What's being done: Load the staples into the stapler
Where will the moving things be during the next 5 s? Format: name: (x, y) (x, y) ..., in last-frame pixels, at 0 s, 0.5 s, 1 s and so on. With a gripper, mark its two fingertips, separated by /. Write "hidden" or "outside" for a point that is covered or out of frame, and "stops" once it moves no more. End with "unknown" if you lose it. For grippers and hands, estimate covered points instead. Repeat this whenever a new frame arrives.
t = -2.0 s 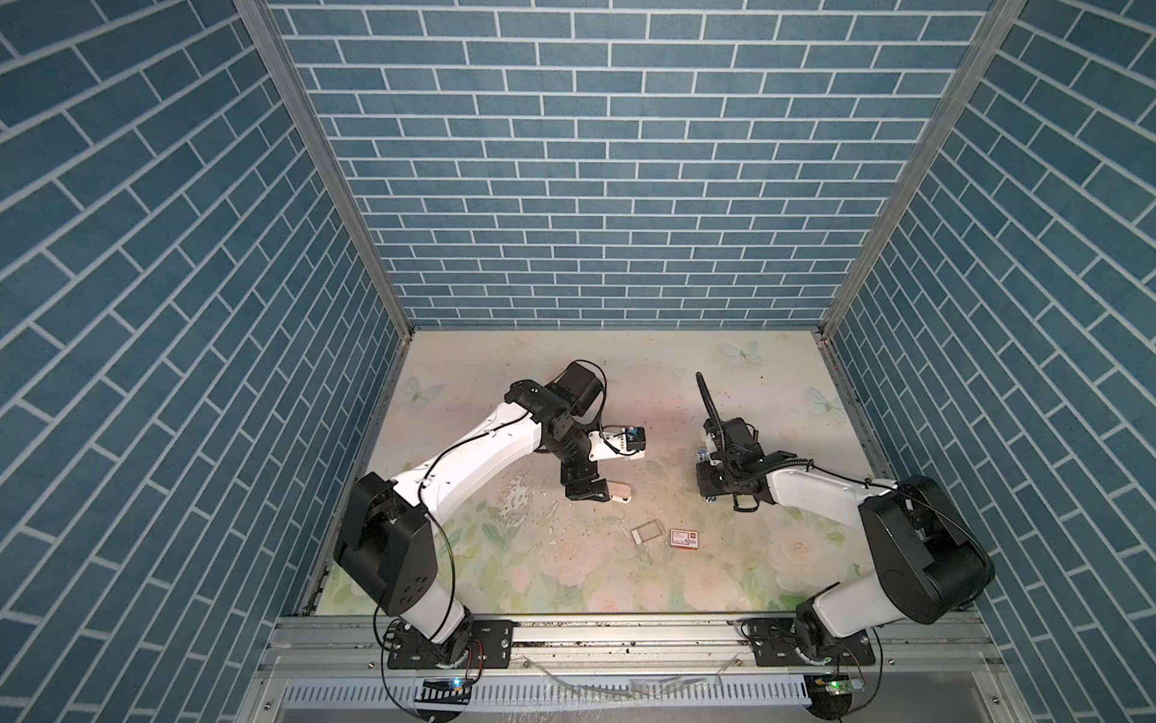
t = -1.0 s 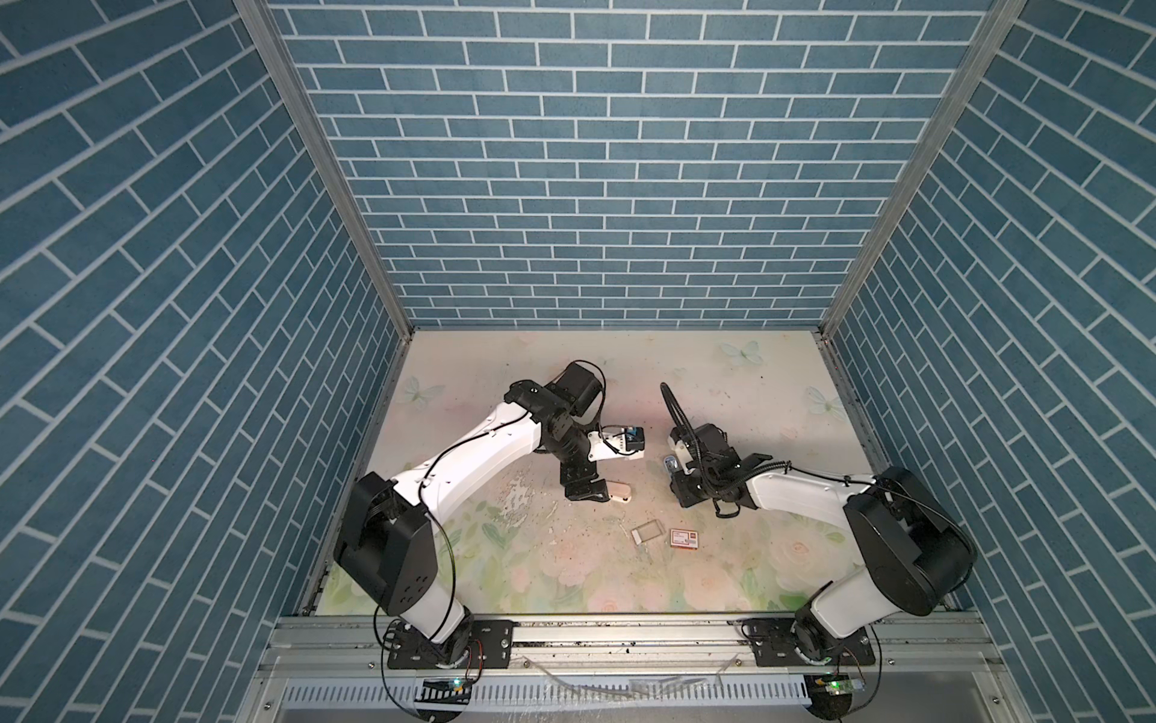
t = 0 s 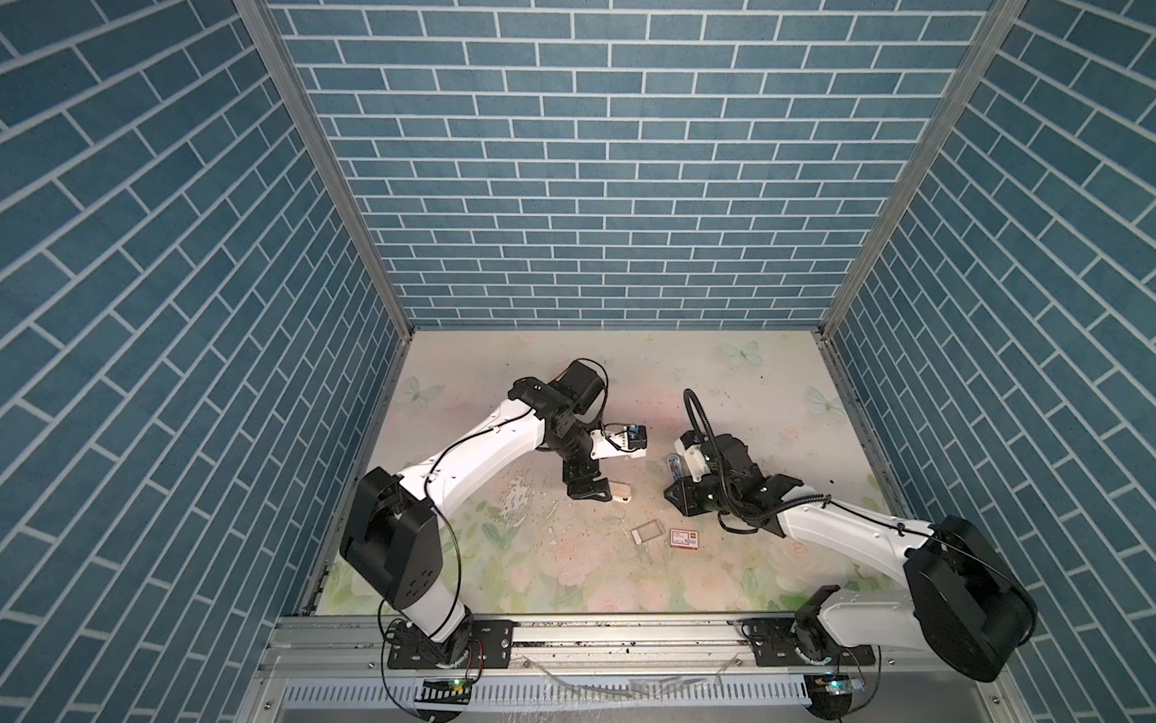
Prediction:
robot's left gripper: (605, 458)/(607, 499) (607, 456)/(609, 497) (611, 458)/(613, 497) (621, 461)/(624, 499) (637, 466)/(639, 504) (650, 465)/(650, 505) (652, 471)/(654, 508) (652, 480)/(654, 511) (657, 480)/(659, 503) stops
robot's right gripper: (664, 495)/(672, 493) (670, 506)/(677, 505) (679, 504)/(687, 503) (677, 501)/(685, 500) (686, 498)/(695, 498) (716, 475)/(724, 477) (708, 471)/(713, 473) (702, 477)/(707, 479) stops

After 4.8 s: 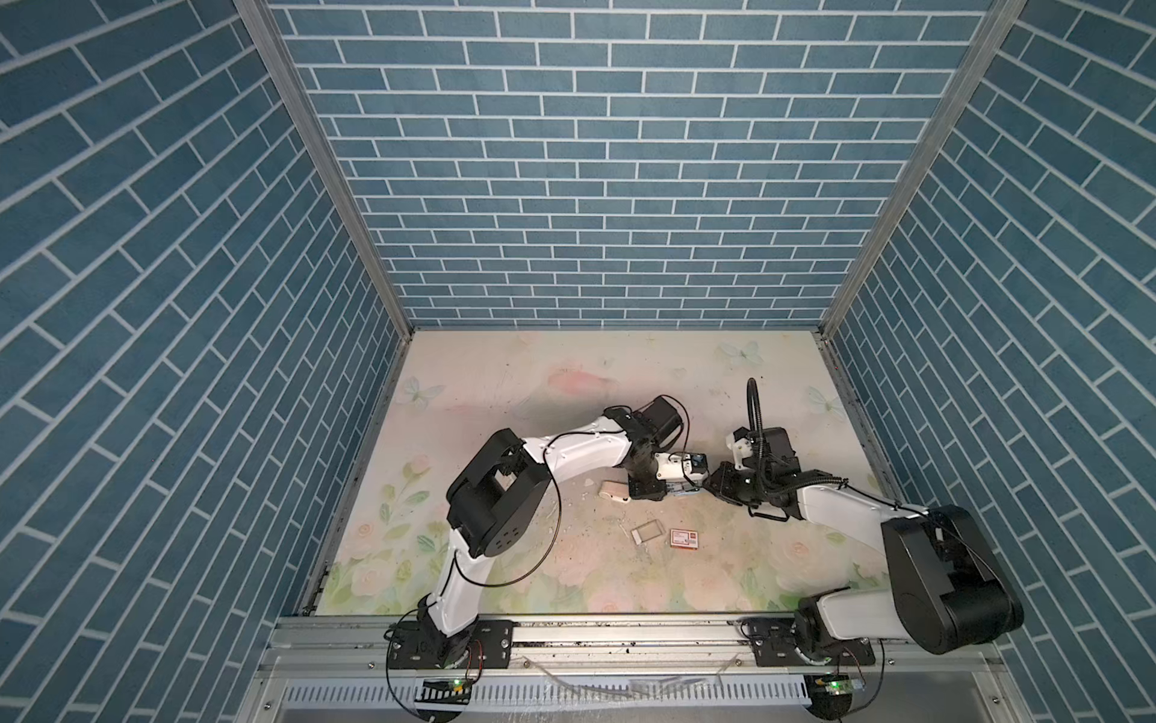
robot's left gripper: (657, 481)/(659, 500) (655, 481)/(657, 499) (655, 481)/(656, 497) (655, 482)/(655, 496) (655, 482)/(656, 495) (655, 482)/(656, 494) (657, 480)/(657, 492) (657, 479)/(658, 491) (660, 478)/(661, 489) (669, 475)/(670, 486) (678, 473)/(679, 484)

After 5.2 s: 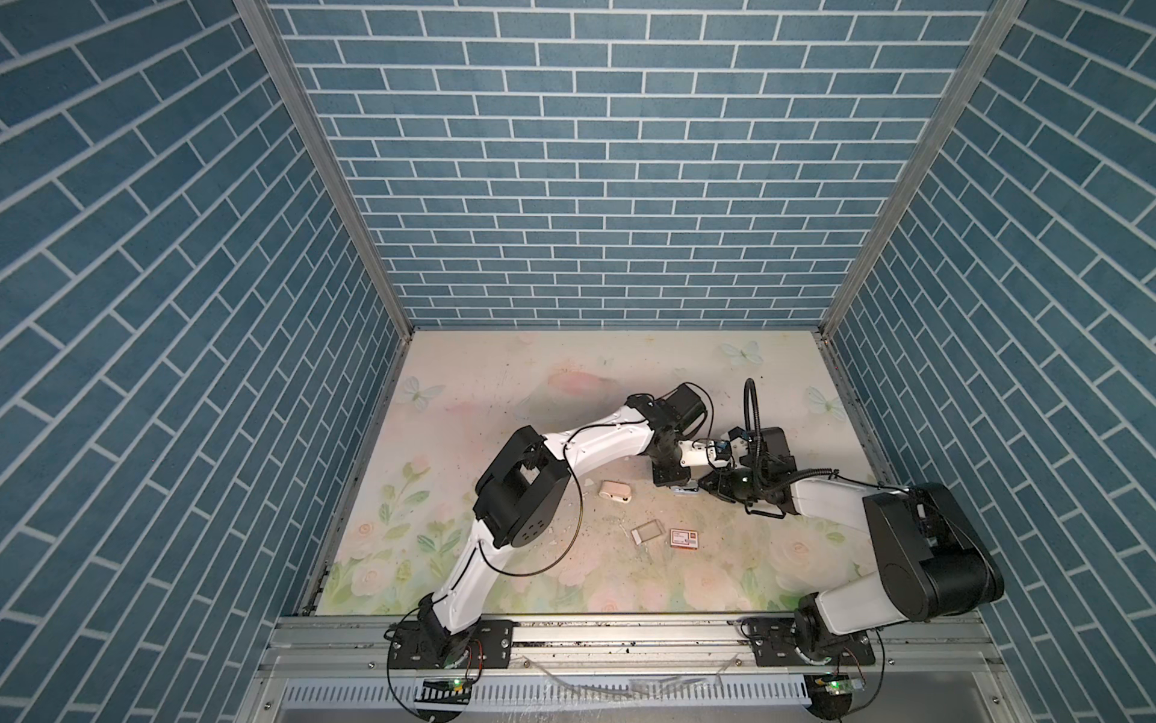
robot's right gripper: (698, 484)/(699, 484) (701, 487)/(701, 487) (711, 490)/(711, 490) (737, 482)/(738, 483) (752, 490)/(752, 490) (753, 493)/(754, 493) stops

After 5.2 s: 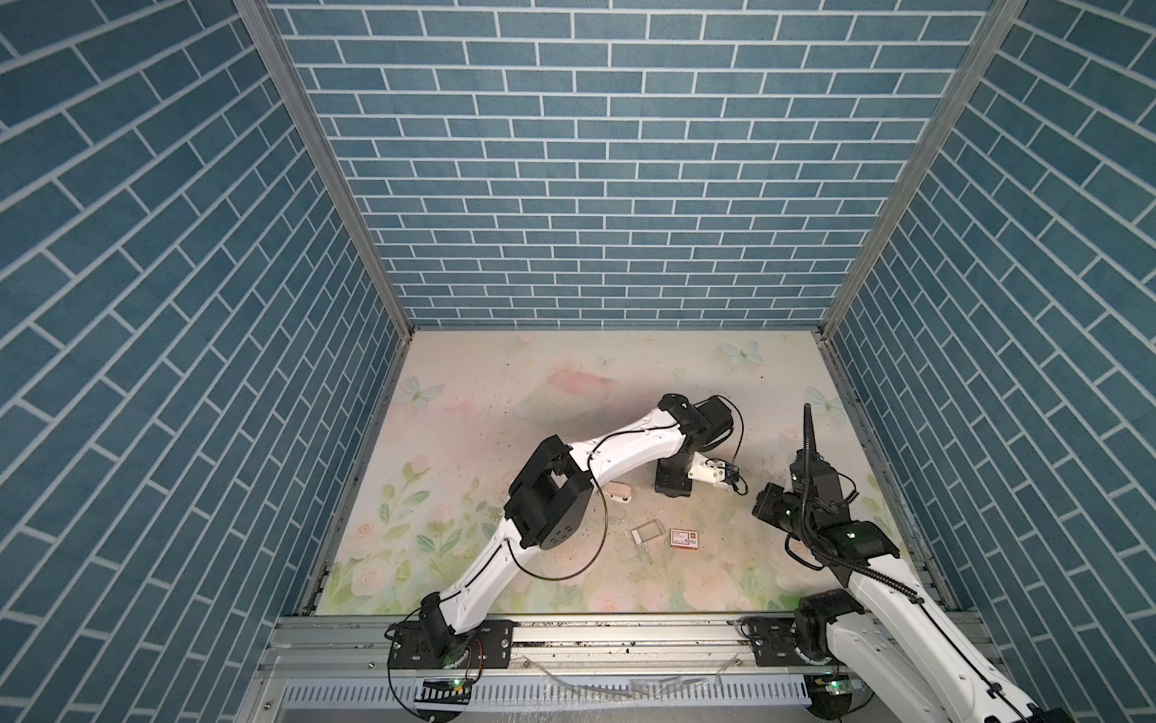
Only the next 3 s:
robot's left gripper: (673, 471)/(670, 495) (632, 430)/(641, 476) (514, 417)/(551, 441) (470, 432)/(514, 439) (461, 426)/(506, 432) (458, 415)/(501, 419) unknown
robot's right gripper: (759, 496)/(761, 497) (747, 466)/(769, 476) (755, 416)/(798, 432) (789, 430)/(836, 444) (779, 432)/(824, 442) (774, 419)/(819, 427) unknown

